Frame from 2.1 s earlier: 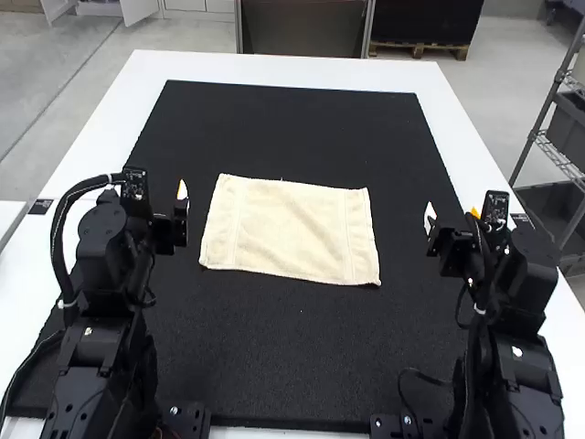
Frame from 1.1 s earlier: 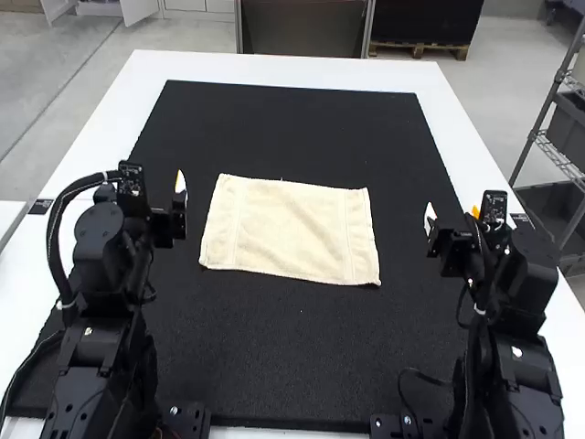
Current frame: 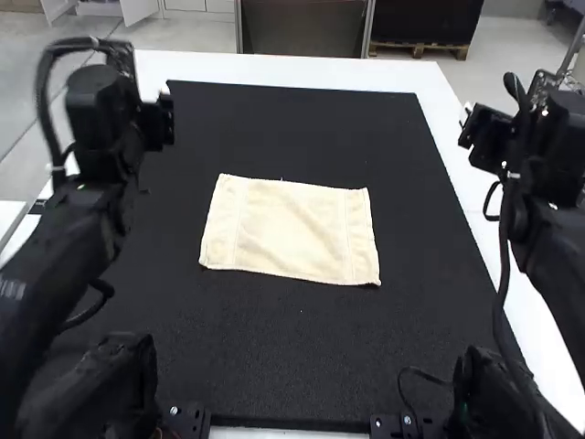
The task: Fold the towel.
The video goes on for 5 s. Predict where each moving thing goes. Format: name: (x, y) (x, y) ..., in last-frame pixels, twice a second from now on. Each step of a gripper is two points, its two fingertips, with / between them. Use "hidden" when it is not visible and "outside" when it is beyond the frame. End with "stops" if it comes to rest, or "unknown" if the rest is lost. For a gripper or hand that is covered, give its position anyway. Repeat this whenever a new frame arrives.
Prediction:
robot's left gripper: (111, 88)/(163, 89) (127, 155)/(173, 154) (150, 178)/(191, 177) (175, 201)/(211, 201) (186, 185)/(219, 187) (192, 184)/(223, 188) (197, 178)/(226, 182) (199, 175)/(228, 180) (204, 176)/(232, 180) (208, 181)/(236, 185) (213, 181)/(231, 183)
robot's right gripper: (467, 103)/(512, 114) (436, 192)/(474, 201) (423, 209)/(461, 207) (405, 226)/(439, 225) (390, 202)/(421, 200) (367, 195)/(395, 193) (361, 197)/(388, 196) (356, 188)/(383, 186) (350, 187)/(376, 186) (349, 186)/(374, 184) (359, 187)/(369, 186)

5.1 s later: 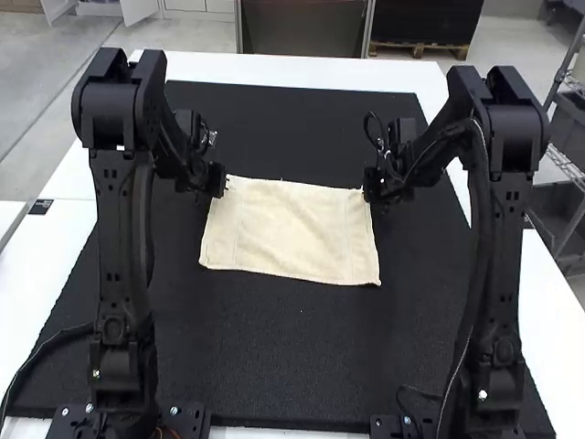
cream towel: (290, 230) (290, 230) (291, 227) (291, 224) (291, 224) (291, 229) (292, 237) (292, 248) (292, 253) stops
robot's left gripper: (215, 182)/(229, 184) (221, 181)/(221, 181) (224, 176)/(224, 176) (220, 179)/(220, 179) (208, 179)/(208, 179) (207, 184)/(207, 184) (205, 193)/(205, 193) (201, 218)/(201, 218) (200, 236)/(200, 236) (185, 223)/(209, 229) (172, 215)/(207, 224)
robot's right gripper: (362, 187)/(367, 187) (361, 187)/(362, 187) (358, 182)/(358, 182) (370, 168)/(370, 168) (371, 171)/(371, 171) (383, 174)/(383, 174) (386, 193)/(386, 193) (386, 226)/(386, 226) (385, 236)/(385, 236) (381, 238)/(396, 241) (375, 247)/(403, 253)

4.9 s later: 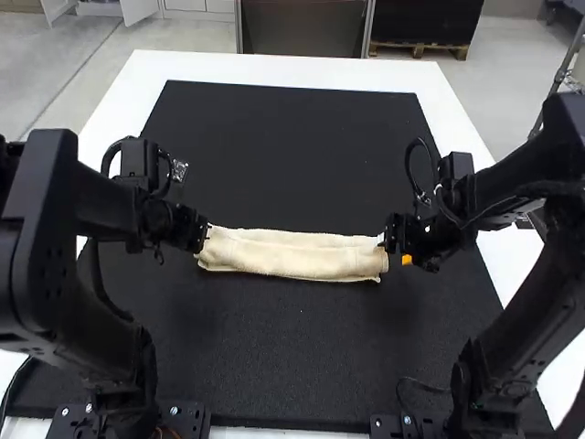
robot's left gripper: (175, 217)/(210, 227) (170, 217)/(206, 225) (168, 209)/(205, 217) stops
robot's right gripper: (376, 244)/(404, 250) (370, 250)/(397, 256) (359, 249)/(386, 253) (360, 251)/(387, 255) (357, 247)/(369, 249) (359, 250)/(365, 251) (359, 235)/(377, 239) (360, 234)/(383, 239) (360, 244)/(385, 249) (364, 248)/(389, 254) (364, 266)/(388, 270)

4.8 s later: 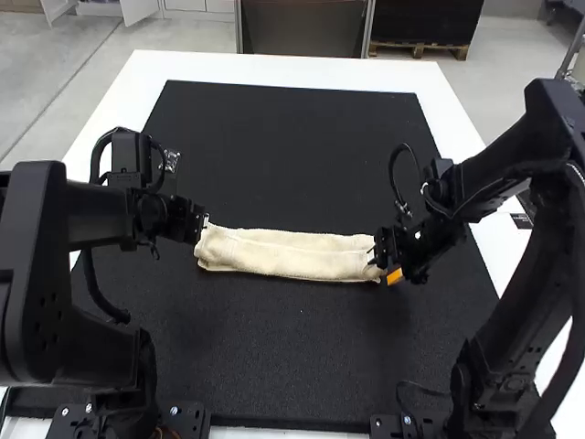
cream towel: (291, 253) (291, 253) (290, 254) (290, 254) (288, 252) (281, 250) (270, 248) (262, 248) (256, 248) (250, 247) (246, 247)
robot's left gripper: (170, 209)/(206, 215) (170, 210)/(206, 215) (170, 210)/(206, 216) (169, 204)/(206, 210) (168, 199)/(205, 203) (160, 194)/(199, 196) (144, 194)/(184, 193) stops
robot's right gripper: (364, 266)/(388, 270) (361, 255)/(384, 260) (357, 254)/(380, 259) (368, 264)/(368, 264) (366, 249)/(366, 249) (349, 242)/(349, 242) (317, 231)/(317, 231) (288, 234)/(288, 234) (267, 236)/(267, 236) (252, 240)/(252, 240) (235, 238)/(236, 238)

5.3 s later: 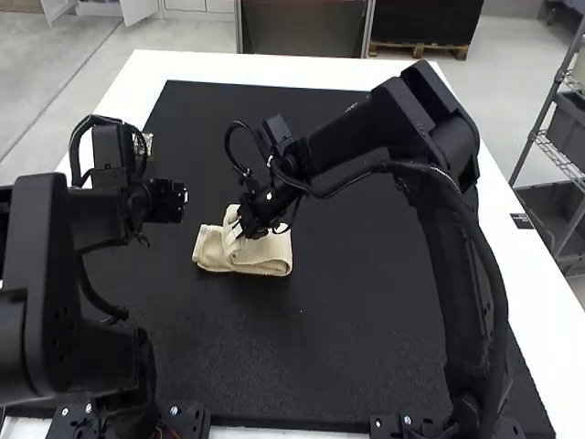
robot's left gripper: (143, 191)/(183, 190) (143, 191)/(183, 190) (143, 192)/(183, 190) (143, 192)/(183, 190) (143, 191)/(183, 190) (143, 191)/(183, 189) (145, 189)/(184, 187) (145, 187)/(184, 184) (144, 186)/(184, 183) (140, 160)/(180, 154) (134, 136)/(176, 129)
robot's right gripper: (227, 239)/(227, 239) (222, 239)/(222, 239) (213, 232)/(221, 229) (211, 235)/(223, 231) (214, 212)/(214, 212) (212, 213)/(212, 213) (216, 229)/(216, 229) (218, 245)/(218, 245) (224, 177)/(224, 177) (266, 124)/(266, 124) (316, 94)/(316, 94)

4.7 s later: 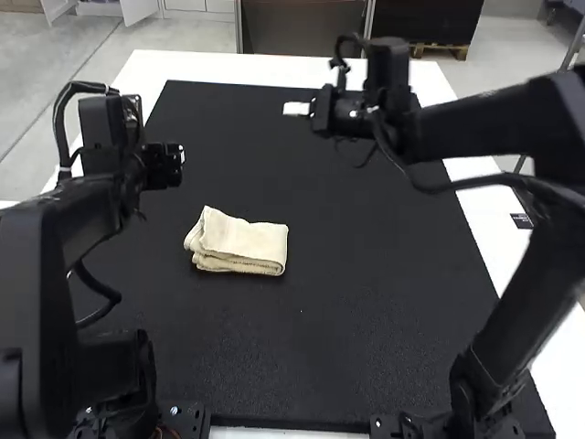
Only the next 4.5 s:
robot's left gripper: (139, 154)/(179, 148) (130, 122)/(173, 114) (120, 105)/(167, 97) (105, 105)/(156, 96) (86, 79)/(142, 68) (97, 87)/(155, 86) (122, 98)/(177, 105) (125, 107)/(181, 120) (139, 132)/(190, 145) (151, 179)/(196, 187)
robot's right gripper: (287, 103)/(287, 103) (344, 98)/(344, 98) (379, 89)/(379, 89) (405, 97)/(405, 97) (434, 91)/(434, 91) (446, 98)/(456, 95) (454, 94)/(499, 85) (440, 135)/(493, 118) (437, 180)/(486, 170) (429, 206)/(472, 206)

